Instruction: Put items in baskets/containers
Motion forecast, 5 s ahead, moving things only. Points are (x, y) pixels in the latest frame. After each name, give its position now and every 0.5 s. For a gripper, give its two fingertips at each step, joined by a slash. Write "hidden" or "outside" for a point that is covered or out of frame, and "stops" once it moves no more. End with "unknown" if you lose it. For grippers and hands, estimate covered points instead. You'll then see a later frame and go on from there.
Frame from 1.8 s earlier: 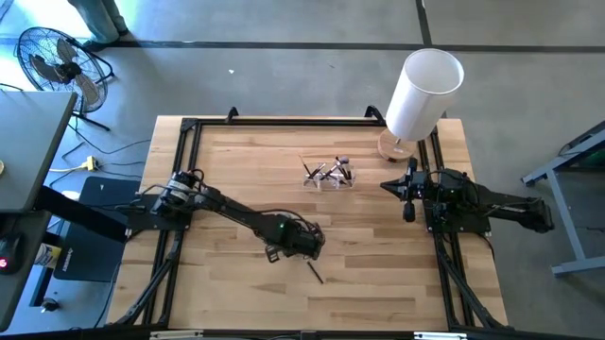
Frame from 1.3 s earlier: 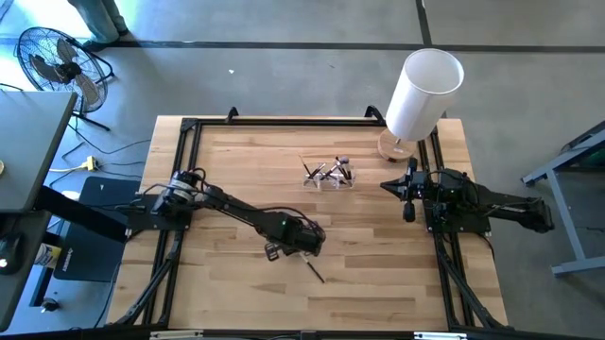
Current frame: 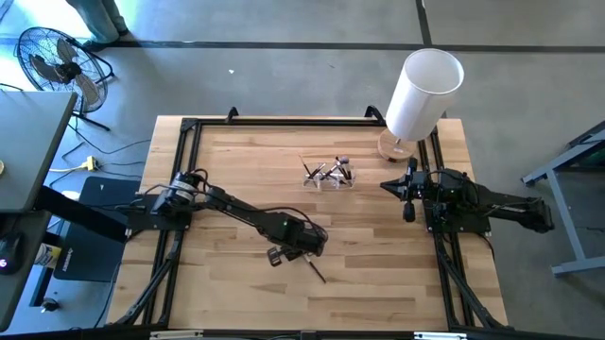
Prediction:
thin black makeup brush: (314, 267) (315, 264) (316, 261) (321, 252) (323, 248) stops
robot's left gripper: (300, 255)/(304, 253) (298, 253)/(302, 251) (304, 243)/(305, 243) (317, 231)/(317, 231) (318, 226)/(318, 226) (324, 221)/(326, 220) (322, 218)/(328, 217) (317, 223)/(323, 223) (318, 226)/(324, 226) (333, 218)/(338, 221) (351, 230)/(351, 230)

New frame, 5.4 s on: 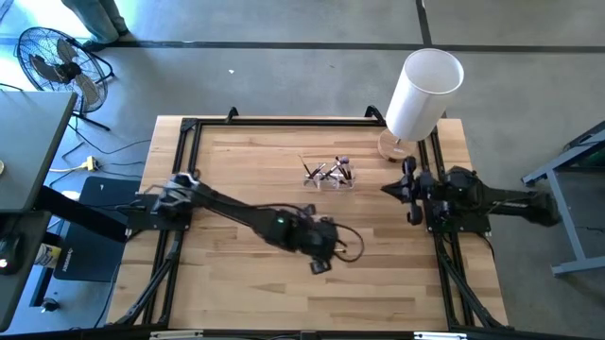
thin black makeup brush: (326, 250) (326, 250) (326, 250) (326, 250) (325, 238) (318, 210) (312, 194) (314, 193) (315, 192) (318, 187) (323, 179)
robot's left gripper: (329, 236)/(329, 236) (284, 224)/(284, 224) (274, 223)/(274, 223) (273, 225)/(273, 225) (279, 211)/(280, 214) (289, 200)/(289, 214) (296, 187)/(295, 196) (299, 187)/(298, 192) (300, 199)/(300, 199) (309, 207)/(309, 207) (337, 189)/(337, 189)
robot's right gripper: (383, 190)/(383, 189) (348, 203)/(348, 203) (354, 241)/(354, 239) (347, 255)/(346, 248) (344, 247)/(344, 247) (343, 220)/(343, 220) (330, 203)/(330, 203) (327, 205)/(327, 205) (335, 205)/(336, 202) (355, 211)/(357, 203) (347, 185)/(348, 178)

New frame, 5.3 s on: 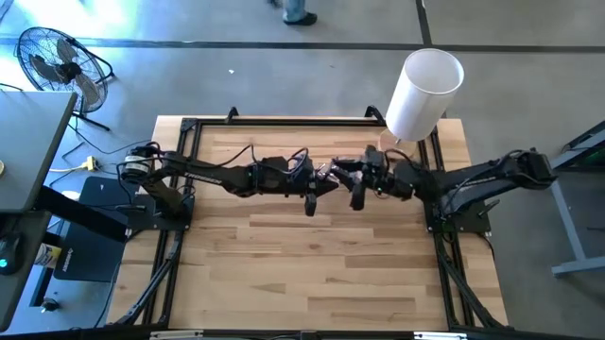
robot's left gripper: (339, 186)/(339, 186) (339, 186)/(339, 186) (338, 189)/(338, 189) (338, 188)/(338, 188) (337, 189)/(337, 189) (335, 191)/(335, 193) (315, 193)/(317, 201) (281, 188)/(284, 194) (277, 190)/(280, 196) (270, 190)/(270, 190) (247, 186)/(247, 186)
robot's right gripper: (333, 171)/(335, 164) (325, 175)/(326, 170) (325, 174)/(327, 165) (325, 174)/(326, 165) (313, 173)/(314, 166) (314, 175)/(314, 174) (326, 154)/(326, 154) (327, 153)/(327, 152) (325, 159)/(328, 154) (348, 177)/(349, 176) (354, 186)/(354, 185)

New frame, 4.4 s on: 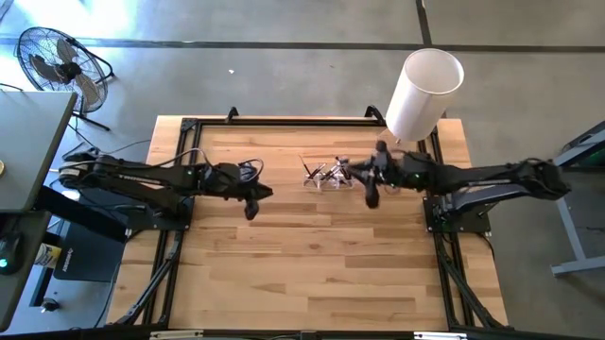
robot's left gripper: (273, 191)/(274, 194) (251, 185)/(251, 186) (237, 191)/(237, 191) (242, 199)/(242, 199) stops
robot's right gripper: (344, 168)/(345, 164) (353, 187)/(354, 187) (354, 186)/(354, 186) (357, 195)/(357, 195) (369, 212)/(369, 212) (376, 205)/(376, 205) stops

